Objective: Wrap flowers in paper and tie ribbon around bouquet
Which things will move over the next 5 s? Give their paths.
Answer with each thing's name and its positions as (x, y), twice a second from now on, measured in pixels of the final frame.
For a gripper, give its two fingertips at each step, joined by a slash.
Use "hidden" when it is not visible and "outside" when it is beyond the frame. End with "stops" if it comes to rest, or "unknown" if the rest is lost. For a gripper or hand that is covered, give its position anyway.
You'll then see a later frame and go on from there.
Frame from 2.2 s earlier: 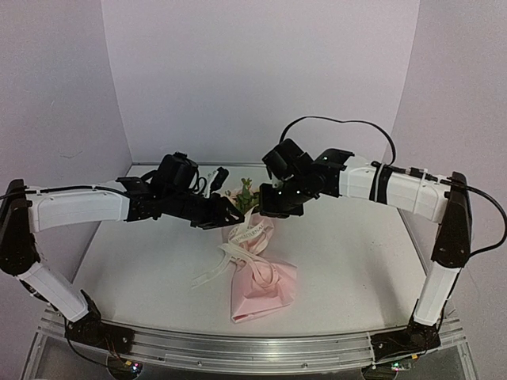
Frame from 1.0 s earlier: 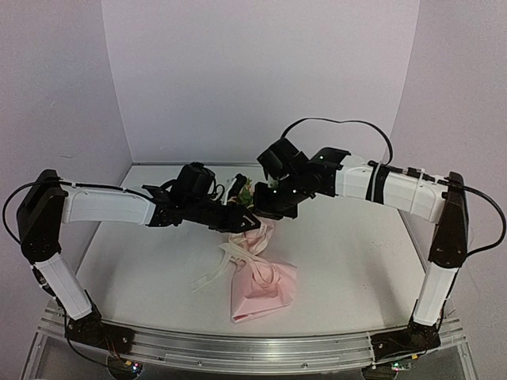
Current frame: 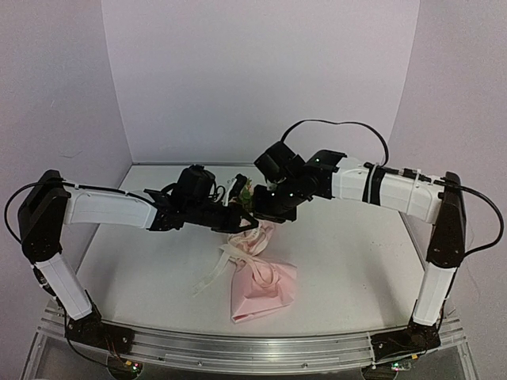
cream printed ribbon: (241, 256) (237, 251) (236, 249) (236, 248) (237, 245) (241, 245) (243, 247) (243, 249) stops
left gripper: (259, 223)/(257, 226) (248, 220)/(247, 223) (244, 214)/(243, 217) (242, 214)/(241, 216) (239, 215)/(238, 218) (235, 218)/(234, 221) (230, 220)/(229, 222) (225, 221)/(224, 223) stops
right gripper: (250, 215)/(253, 212) (264, 237)/(270, 231) (259, 270)/(268, 266) (263, 272)/(268, 270) (276, 253)/(280, 251) (291, 252)/(294, 249) (290, 257)/(293, 255) (284, 258)/(286, 255) (278, 257)/(280, 254) (271, 253)/(274, 249) (264, 248)/(267, 243)

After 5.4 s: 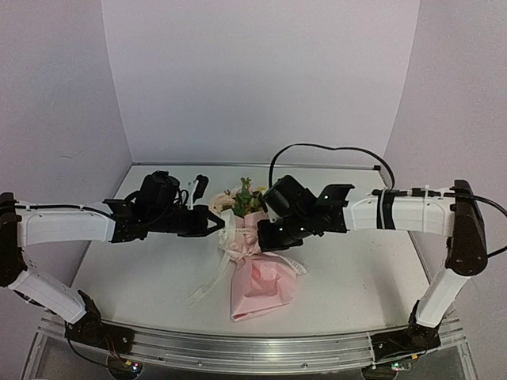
left gripper: (225, 223)/(224, 226) (229, 231)/(228, 234) (232, 237)/(231, 240) (233, 239)/(232, 241) (232, 238)/(231, 240) (230, 236)/(229, 238) (229, 234)/(228, 236) (229, 232)/(228, 235) stops
right gripper: (258, 245)/(261, 238) (251, 243)/(254, 237) (245, 241)/(248, 236) (243, 240)/(247, 235) (245, 243)/(248, 238) (247, 247)/(250, 241) (235, 251)/(239, 245) (234, 251)/(238, 246) (235, 251)/(238, 248) (238, 246)/(241, 243) (241, 239)/(244, 236)

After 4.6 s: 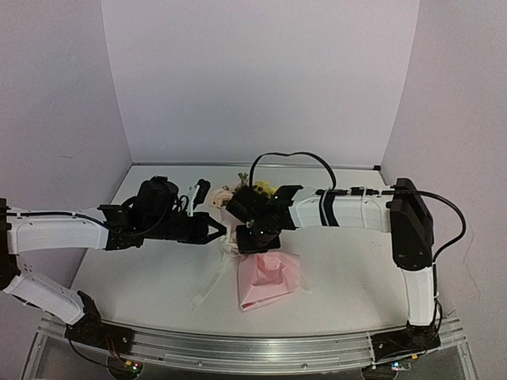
left gripper: (227, 230)/(227, 232) (226, 231)/(225, 233) (225, 232)/(225, 235) (226, 232)/(225, 235) (227, 228)/(226, 231) (225, 227)/(224, 230) (225, 223)/(225, 226) (226, 219)/(225, 222) (228, 228)/(227, 231) (230, 236)/(228, 240) (233, 243)/(230, 248)
right gripper: (238, 245)/(241, 242) (241, 239)/(244, 235) (241, 236)/(244, 232) (243, 236)/(246, 232) (245, 241)/(248, 237) (245, 240)/(247, 236) (246, 237)/(249, 234) (247, 235)/(250, 232) (250, 232)/(253, 229) (253, 229)/(256, 226) (256, 226)/(258, 223)

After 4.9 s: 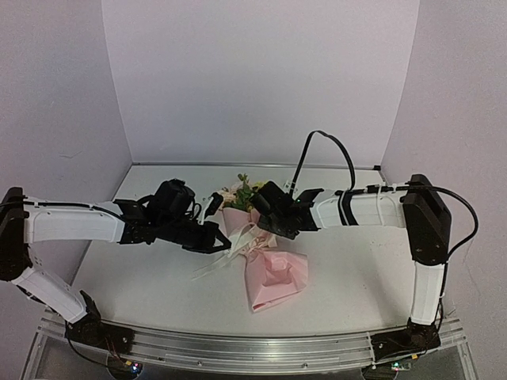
left gripper: (232, 243)/(230, 248) (237, 243)/(235, 248) (243, 242)/(241, 247) (248, 242)/(246, 247) stops
right gripper: (256, 226)/(258, 223) (257, 227)/(259, 225) (258, 228)/(261, 226) (261, 229)/(263, 227) (272, 227)/(274, 225) (281, 226)/(284, 222) (276, 234)/(278, 229) (271, 227)/(273, 224) (270, 218)/(273, 215) (257, 223)/(260, 221) (255, 226)/(258, 224)

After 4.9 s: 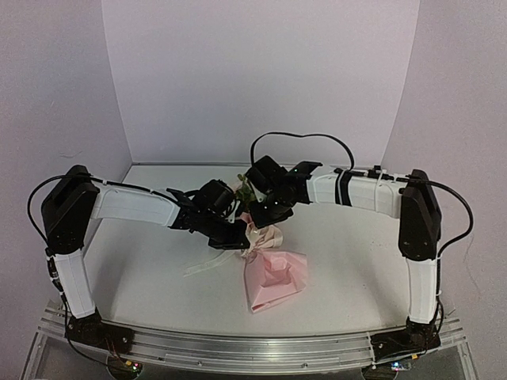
right gripper: (255, 226)/(258, 224) (256, 227)/(259, 224) (258, 227)/(261, 225) (264, 226)/(268, 224) (263, 230)/(267, 228) (262, 232)/(266, 230) (262, 231)/(265, 229) (265, 237)/(268, 234) stops

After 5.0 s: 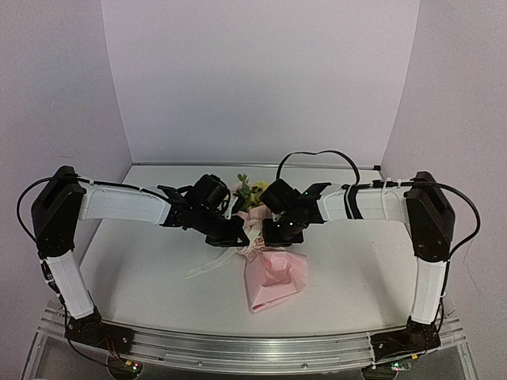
left gripper: (250, 241)/(248, 245) (245, 243)/(243, 248) (251, 238)/(250, 242) (259, 237)/(257, 241) stops
right gripper: (264, 240)/(266, 237) (264, 241)/(266, 237) (264, 241)/(266, 237) (266, 239)/(268, 236) (269, 239)/(272, 236) (269, 246)/(272, 243) (269, 253)/(272, 250) (270, 256)/(273, 253) (270, 254)/(274, 251) (269, 242)/(272, 239) (281, 222)/(285, 219)

